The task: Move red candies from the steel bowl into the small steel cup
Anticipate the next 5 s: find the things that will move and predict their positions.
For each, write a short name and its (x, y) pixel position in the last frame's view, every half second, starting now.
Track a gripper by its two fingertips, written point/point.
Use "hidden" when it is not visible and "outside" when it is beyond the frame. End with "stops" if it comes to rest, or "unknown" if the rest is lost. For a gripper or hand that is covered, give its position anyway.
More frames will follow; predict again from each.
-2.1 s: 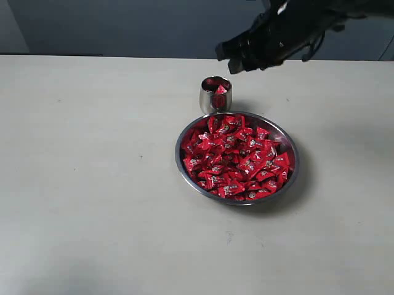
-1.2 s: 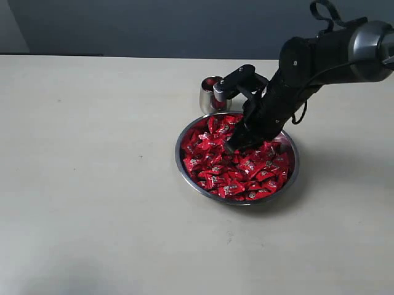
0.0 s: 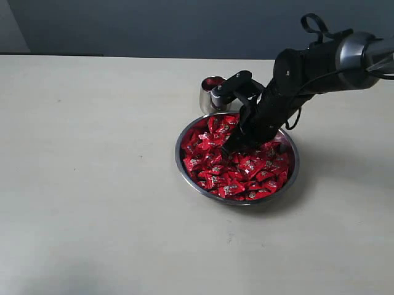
red wrapped candy: hidden (245, 141) hidden (222, 69) (220, 72) (217, 76) (214, 81) stops
robot's right gripper: (237, 149)/(242, 145) (241, 141)/(241, 141) (243, 113)/(243, 113) (222, 68)/(222, 68) (211, 76)/(211, 76) (206, 78)/(219, 75) (209, 73)/(224, 70) (236, 83)/(252, 80) (227, 113)/(243, 112) (223, 132)/(239, 133) (224, 133)/(241, 136)

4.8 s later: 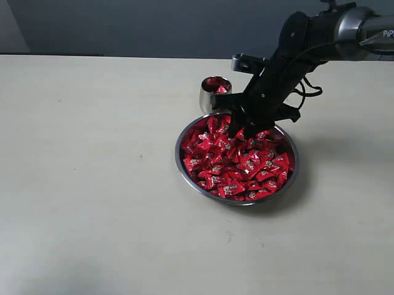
red wrapped candy: (243, 135) (243, 135) (243, 135) (243, 135) (236, 137) hidden hidden hidden hidden hidden (217, 83)
robot's right gripper: (228, 134)/(244, 136) (212, 125)/(228, 128) (224, 135)/(240, 138) (218, 133)/(233, 135) (222, 146)/(236, 147) (230, 149)/(244, 149) (234, 146)/(243, 146) (240, 99)/(249, 99) (228, 84)/(237, 83) (213, 74)/(221, 73) (213, 84)/(221, 82)

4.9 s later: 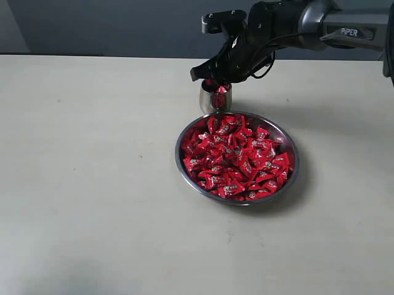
red wrapped candy: (219, 161) (219, 161) (219, 161) (219, 161) (219, 161) (219, 161) (219, 162) (220, 143) (220, 109) (221, 74) (218, 75)
robot's right gripper: (213, 84)/(221, 82) (210, 85)/(222, 82) (210, 91)/(226, 87) (216, 64)/(234, 60) (234, 120)/(253, 117) (205, 146)/(223, 142) (215, 159)/(216, 159) (217, 147)/(217, 147) (231, 91)/(231, 91) (223, 55)/(223, 55) (215, 71)/(215, 71)

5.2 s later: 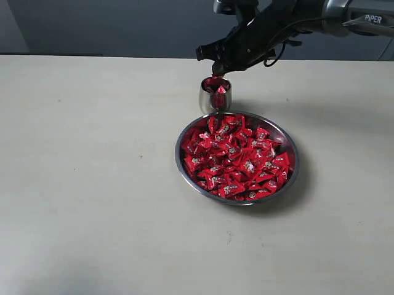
red wrapped candy: (231, 149) (231, 149) (231, 149) (231, 150) (232, 151) (232, 151) hidden hidden hidden hidden (236, 99)
robot's right gripper: (214, 71)/(216, 71) (207, 75)/(222, 74) (223, 73)/(240, 72) (232, 120)/(249, 118) (216, 139)/(231, 135) (223, 152)/(237, 147) (217, 154)/(232, 148) (218, 154)/(232, 147) (219, 158)/(232, 151) (225, 146)/(233, 141) (229, 95)/(239, 90)

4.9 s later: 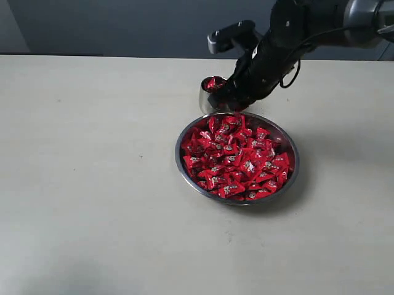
red wrapped candy: (239, 107) (224, 69) (220, 83) (220, 83) (220, 85) (220, 86) (220, 87) (220, 87) (220, 87) hidden hidden
robot's right gripper: (230, 110)/(239, 105) (216, 68)/(225, 64) (211, 85)/(219, 82) (211, 83)/(220, 79) (208, 84)/(222, 78) (210, 79)/(224, 73) (213, 69)/(227, 63) (222, 101)/(239, 97) (221, 128)/(238, 126) (193, 152)/(206, 141) (194, 137)/(210, 129)

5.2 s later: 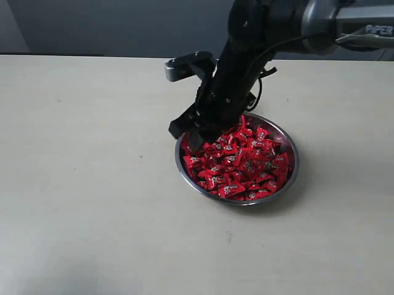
robot's right gripper: (188, 150)/(204, 142) (181, 160)/(197, 152) (189, 171)/(204, 162) (190, 175)/(205, 166) (196, 174)/(211, 165) (192, 167)/(208, 158) (188, 167)/(206, 157) (190, 176)/(208, 166) (191, 182)/(206, 174) (197, 177)/(207, 172) (201, 155)/(211, 149)

